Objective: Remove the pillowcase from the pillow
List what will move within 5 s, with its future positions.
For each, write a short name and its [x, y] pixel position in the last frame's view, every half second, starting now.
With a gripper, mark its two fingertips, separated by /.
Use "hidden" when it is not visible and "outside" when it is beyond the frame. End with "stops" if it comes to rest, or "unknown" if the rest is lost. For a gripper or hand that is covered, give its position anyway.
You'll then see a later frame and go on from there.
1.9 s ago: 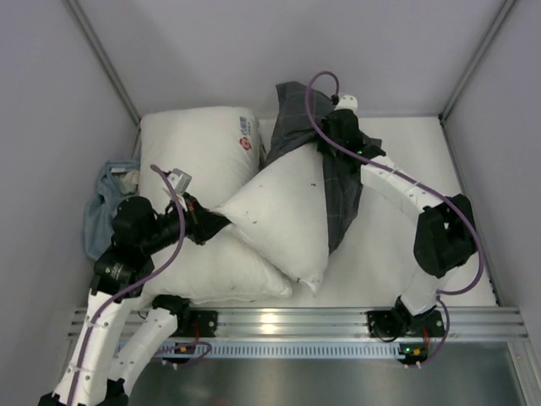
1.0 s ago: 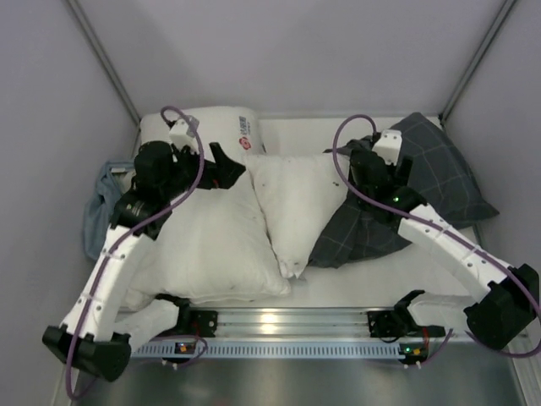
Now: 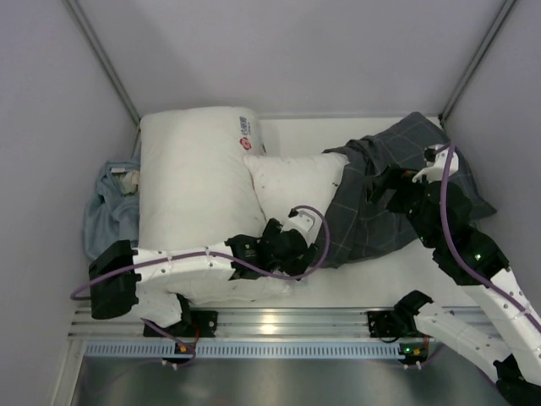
plain white pillow: [338, 201] [340, 199] [346, 194] [335, 193] [312, 193] [287, 195] [285, 198] [273, 207] [273, 208] [273, 209] [261, 203]
dark grey checked pillowcase: [400, 191] [401, 191] [401, 188] [393, 190] [382, 203] [362, 208] [355, 213] [353, 240] [358, 247] [363, 252] [358, 250]
white pillow with red logo: [203, 207] [203, 207] [203, 207] [201, 206] [191, 203] [172, 203] stops
robot's left gripper: [276, 246]/[302, 264] [291, 249]/[291, 249] [314, 239]/[314, 240] [283, 217]/[283, 218] [238, 200]/[238, 201] [205, 207]/[205, 207] [207, 206]/[208, 206] [193, 203]/[194, 203] [207, 215]/[207, 215] [198, 217]/[199, 217] [174, 222]/[174, 222]
robot's right gripper: [368, 177]/[400, 181] [363, 192]/[393, 194] [341, 219]/[366, 220] [351, 215]/[351, 215] [367, 210]/[367, 210] [369, 210]/[369, 210] [349, 211]/[374, 210] [364, 203]/[390, 204] [311, 192]/[333, 186] [345, 188]/[347, 188] [377, 193]/[377, 193]

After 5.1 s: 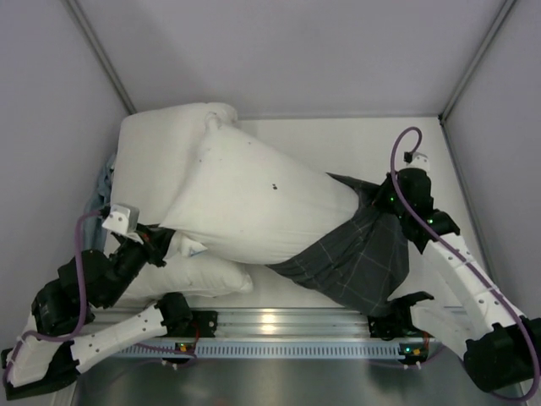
plain white pillow: [258, 201] [284, 201] [293, 183] [290, 179] [255, 169] [255, 167] [258, 167] [256, 166] [253, 168] [249, 173] [241, 176]
dark grey checked pillowcase: [357, 250] [366, 253] [372, 244] [360, 242] [337, 209] [334, 188] [335, 182] [336, 180] [334, 177] [331, 175] [326, 174]
robot's left gripper: [171, 223]/[171, 223] [220, 201]/[220, 201] [227, 175]/[227, 175] [219, 167]/[219, 167] [203, 186]/[203, 186] [208, 190]/[208, 190] [210, 188]/[211, 188] [212, 189]/[213, 189] [206, 188]/[206, 188] [192, 190]/[192, 190] [172, 198]/[172, 198]
robot's right gripper: [376, 192]/[376, 192] [327, 183]/[351, 181] [353, 198]/[378, 198] [329, 233]/[346, 233] [296, 194]/[315, 192] [324, 195]/[346, 193] [318, 221]/[338, 220] [305, 215]/[319, 214] [325, 204]/[326, 204] [353, 197]/[353, 197] [351, 198]/[351, 198]

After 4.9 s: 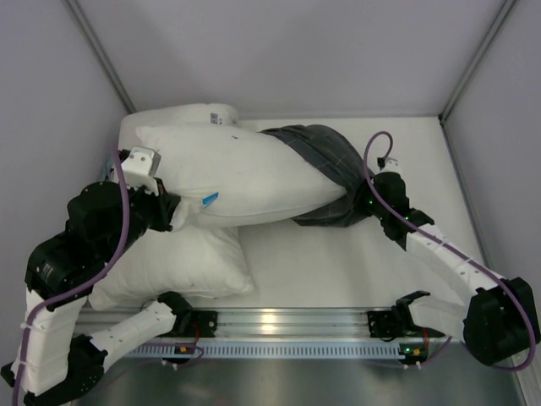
plain white pillow: [242, 176] [234, 180] [227, 184] [220, 190] [220, 200] [224, 209] [209, 227] [239, 246] [305, 246] [339, 230] [354, 216]
dark grey checked pillowcase: [326, 174] [321, 172] [316, 171] [312, 168] [313, 165] [321, 177] [328, 197] [344, 200] [377, 185] [413, 185] [429, 191]
robot's left gripper: [174, 196]/[174, 196] [158, 203]/[158, 203] [145, 214]/[145, 214] [126, 219]/[127, 219] [101, 226]/[102, 226] [105, 227]/[106, 227] [82, 230]/[82, 230] [126, 226]/[126, 226] [239, 188]/[239, 188] [276, 144]/[276, 144] [300, 120]/[308, 122]
robot's right gripper: [351, 198]/[352, 198] [350, 197]/[351, 198] [348, 197]/[349, 197] [349, 197]/[350, 197] [358, 199]/[358, 199] [369, 202]/[369, 202] [385, 203]/[386, 203] [392, 201]/[393, 201] [433, 157]/[434, 158] [457, 164]/[457, 165] [458, 171]/[459, 172]

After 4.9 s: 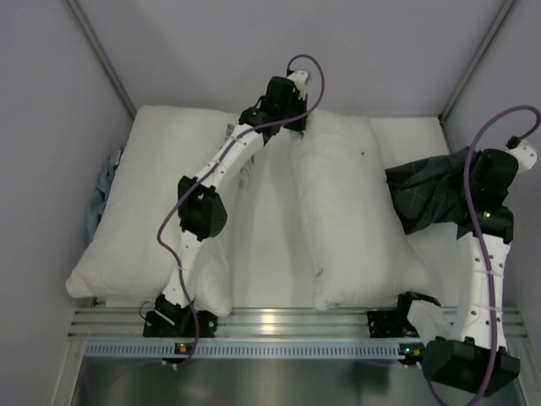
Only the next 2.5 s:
dark grey checked pillowcase: [431, 189] [417, 199] [418, 199] stops
robot's left gripper: [305, 122]/[307, 122] [275, 129]/[302, 132] [263, 163]/[289, 170] [243, 217]/[261, 227] [256, 254]/[253, 268] [247, 266]/[228, 290]
robot's right gripper: [460, 170]/[460, 170] [433, 188]/[459, 207] [439, 178]/[470, 199] [398, 202]/[425, 217] [378, 220]/[399, 225] [364, 231]/[381, 237]

